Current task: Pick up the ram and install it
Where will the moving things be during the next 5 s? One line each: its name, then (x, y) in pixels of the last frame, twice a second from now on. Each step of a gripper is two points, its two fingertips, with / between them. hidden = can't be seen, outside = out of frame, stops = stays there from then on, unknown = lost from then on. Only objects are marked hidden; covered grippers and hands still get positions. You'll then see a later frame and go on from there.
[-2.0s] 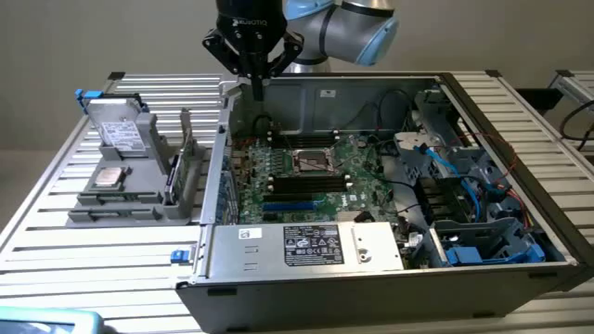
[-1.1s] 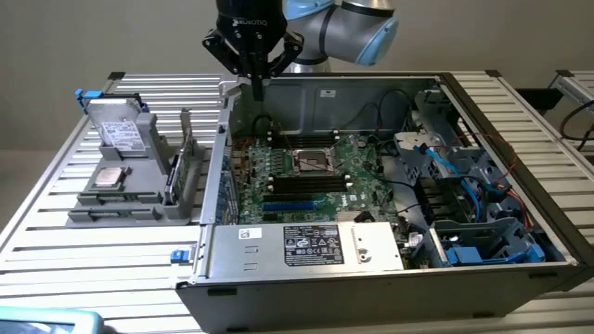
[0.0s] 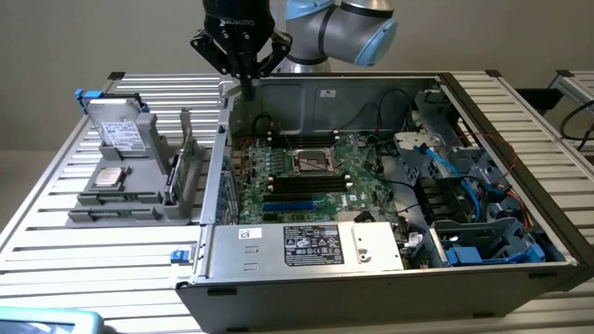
gripper: (250, 97)/(249, 97) (234, 97)/(234, 97) (218, 98)/(218, 98) (202, 98)/(202, 98) (188, 98)/(188, 98) (176, 99)/(176, 99) (165, 100)/(165, 100) (152, 103)/(151, 103) (143, 107)/(142, 107) (131, 111)/(131, 111) (122, 115)/(122, 115)

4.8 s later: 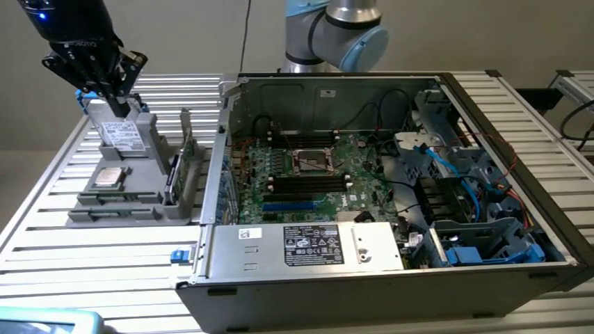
gripper: (124, 113)/(124, 113) (121, 117)/(120, 117) (119, 122)/(119, 122) (116, 126)/(115, 126) (114, 131)/(113, 131) (112, 136)/(112, 136) (111, 139)/(111, 139) (111, 139)/(110, 139) (110, 139)/(110, 139) (108, 139)/(108, 139) (104, 141)/(104, 141)

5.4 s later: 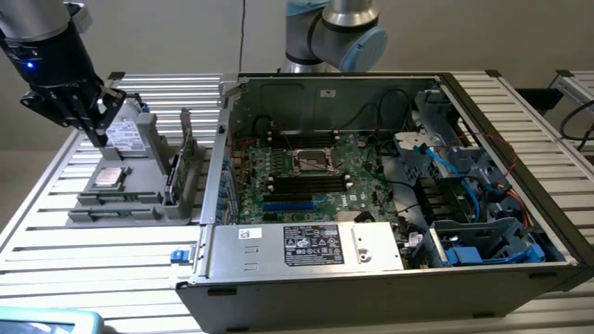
gripper: (102, 143)/(101, 143) (105, 147)/(93, 147) (108, 148)/(90, 148) (108, 149)/(91, 148) (108, 151)/(91, 150) (109, 153)/(91, 152) (109, 154)/(91, 155) (110, 156)/(92, 157) (111, 157)/(92, 160) (111, 158)/(93, 162) (112, 160)/(94, 165)

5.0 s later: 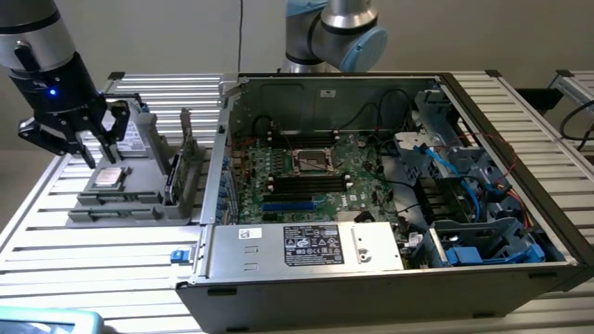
gripper: (112, 160)/(94, 165) (113, 162)/(95, 168) (113, 163)/(96, 170) (114, 165)/(97, 173) (115, 167)/(98, 176) (114, 168)/(99, 177) (112, 171)/(96, 180) (109, 173)/(94, 182) (108, 171)/(94, 182) (110, 167)/(97, 177) (110, 166)/(97, 176)

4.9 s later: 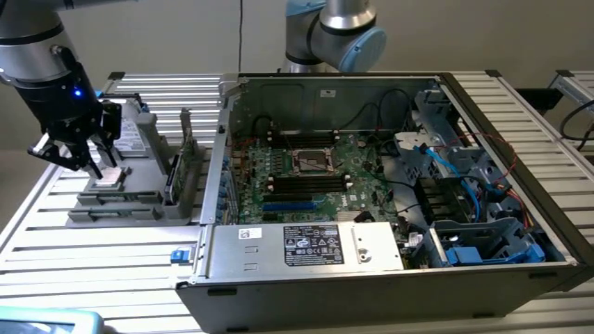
gripper: (110, 166)/(97, 176) (110, 165)/(97, 177) (109, 165)/(98, 177) (107, 166)/(97, 177) (105, 166)/(95, 178) (101, 169)/(91, 181) (98, 175)/(88, 187) (98, 177)/(90, 190) (99, 181)/(92, 193) (99, 186)/(92, 198) (97, 193)/(91, 206)

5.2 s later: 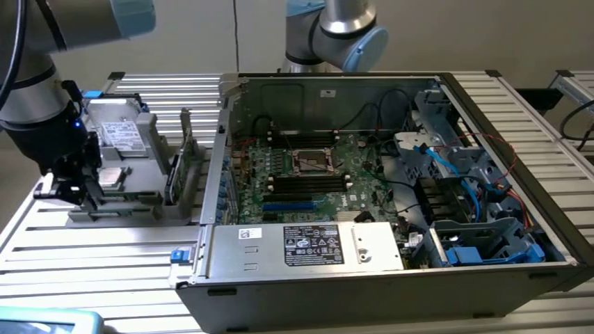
gripper: (97, 197)/(91, 210) (102, 200)/(96, 214) (109, 201)/(103, 215) (113, 202)/(107, 215) (116, 201)/(110, 214) (114, 203)/(109, 216) (115, 204)/(110, 217) (115, 205)/(110, 218) (116, 206)/(111, 218) (116, 206)/(111, 218) (114, 211)/(113, 213)

